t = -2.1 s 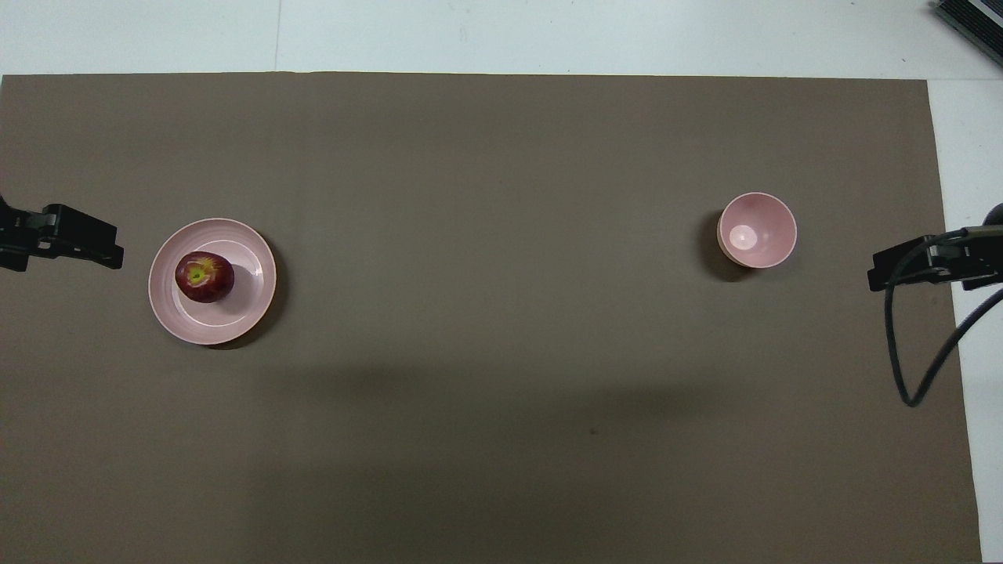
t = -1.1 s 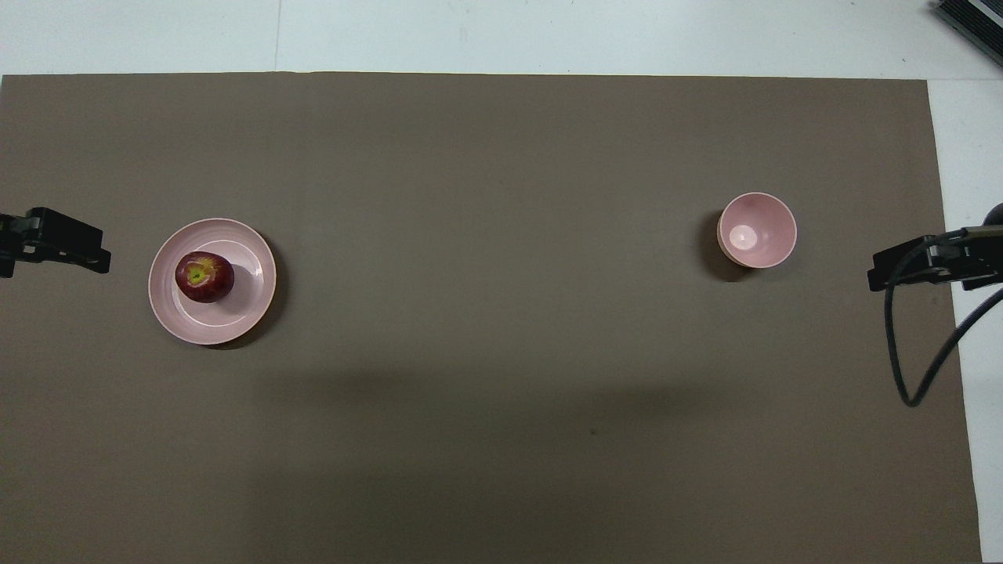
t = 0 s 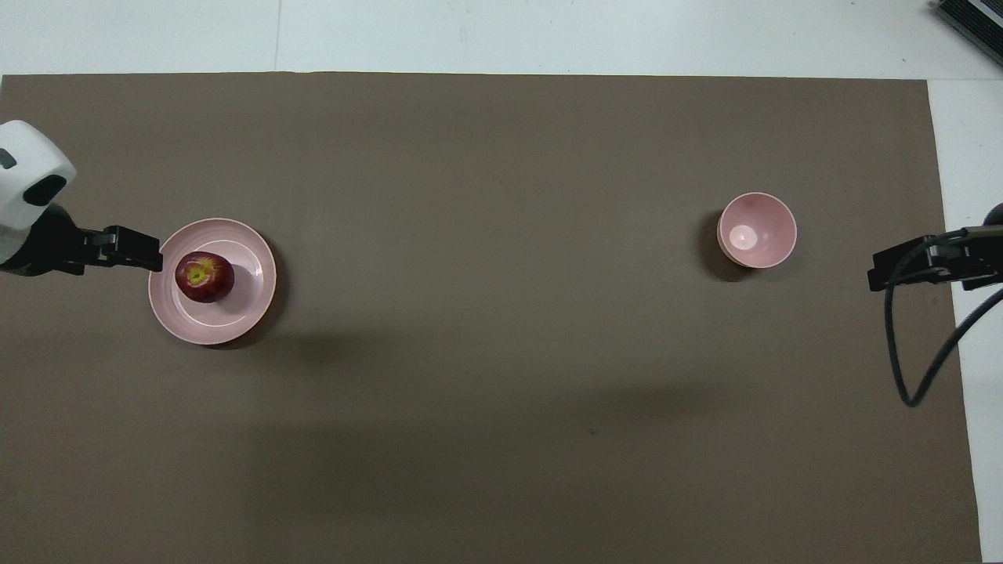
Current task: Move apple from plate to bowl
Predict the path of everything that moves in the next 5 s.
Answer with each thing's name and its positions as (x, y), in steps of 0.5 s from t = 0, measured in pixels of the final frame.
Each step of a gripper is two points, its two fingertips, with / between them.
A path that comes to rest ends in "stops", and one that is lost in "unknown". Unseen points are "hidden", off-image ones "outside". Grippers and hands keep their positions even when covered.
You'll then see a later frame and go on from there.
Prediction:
red apple: (204, 277) (204, 277) (204, 277) (204, 277) (219, 273) (246, 269) (312, 269) (399, 285) (458, 292) (499, 275) (532, 260)
robot's left gripper: (152, 261)/(77, 265) (199, 271)/(134, 273) (227, 263)/(168, 265) (230, 273)/(179, 274) (225, 263)/(176, 264) (264, 259)/(215, 268) (334, 249)/(290, 271) (418, 264)/(375, 294) (478, 266)/(444, 309) (508, 238)/(490, 295) (537, 224)/(533, 285)
robot's right gripper: (958, 279)/(874, 279) (959, 279)/(874, 279) (959, 279)/(874, 279) (958, 279)/(874, 279) (958, 279)/(874, 280) (925, 283)/(848, 282) (810, 277)/(754, 270) (700, 258)/(671, 246) (617, 246)/(598, 240) (593, 256)/(589, 257) (589, 260)/(592, 264)

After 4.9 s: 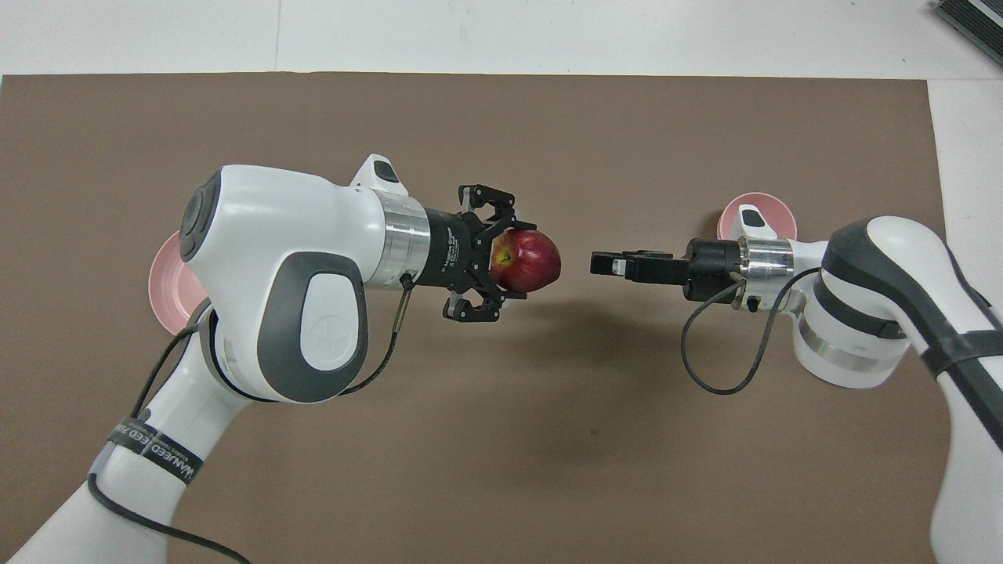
red apple: (525, 260) (551, 259) (567, 277) (590, 302) (592, 309) (592, 309) (593, 309) (616, 306) (666, 316) (710, 280) (744, 224)
robot's left gripper: (530, 227)/(522, 288) (550, 224)/(554, 287) (567, 242)/(569, 305) (593, 272)/(594, 336) (594, 274)/(594, 338) (593, 274)/(594, 338) (593, 274)/(593, 338) (593, 268)/(593, 346) (576, 272)/(565, 346) (506, 264)/(482, 329) (430, 264)/(383, 308)
robot's right gripper: (591, 260)/(592, 263) (590, 265)/(599, 270) (590, 262)/(605, 271) (574, 273)/(589, 286) (574, 292)/(590, 307) (574, 302)/(589, 321) (572, 302)/(586, 321) (593, 300)/(603, 320) (650, 309)/(648, 335) (716, 278)/(692, 309) (765, 209)/(724, 246)

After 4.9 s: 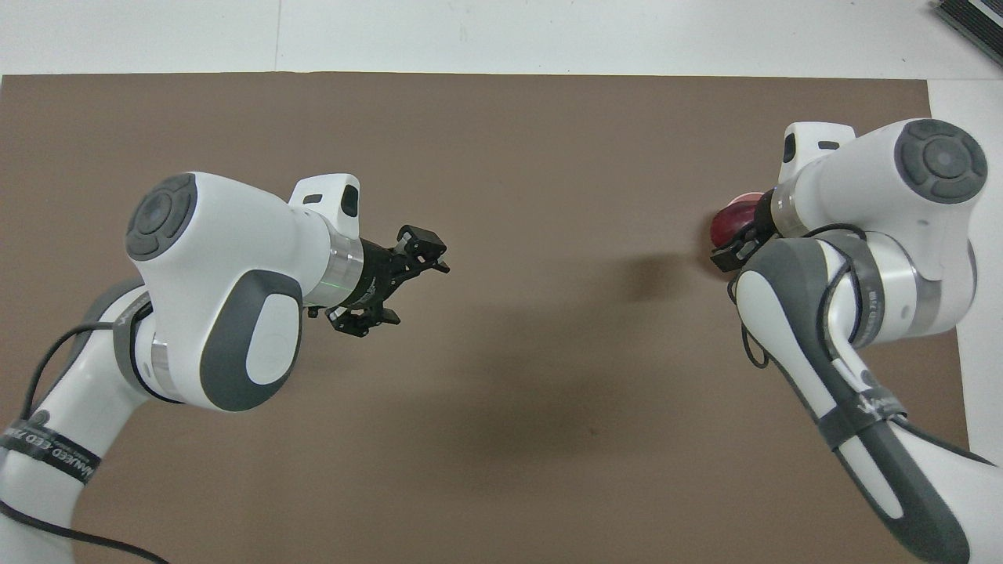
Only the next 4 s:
red apple: (740, 226) (777, 211) (759, 220) (756, 227) stops
robot's left gripper: (438, 266)/(393, 312) (353, 252)/(297, 276) (263, 250)/(201, 256) (219, 249)/(151, 249) (172, 250)/(98, 248) (158, 259)/(82, 258) (136, 255)/(56, 255) (96, 270)/(8, 272) (76, 290)/outside
robot's right gripper: (760, 215)/(720, 251) (803, 199)/(758, 235) (781, 206)/(740, 237) (785, 203)/(738, 238) (791, 205)/(739, 237) (803, 233)/(739, 237) (892, 269)/(814, 261) (935, 284)/(856, 276) (954, 281)/(869, 277)

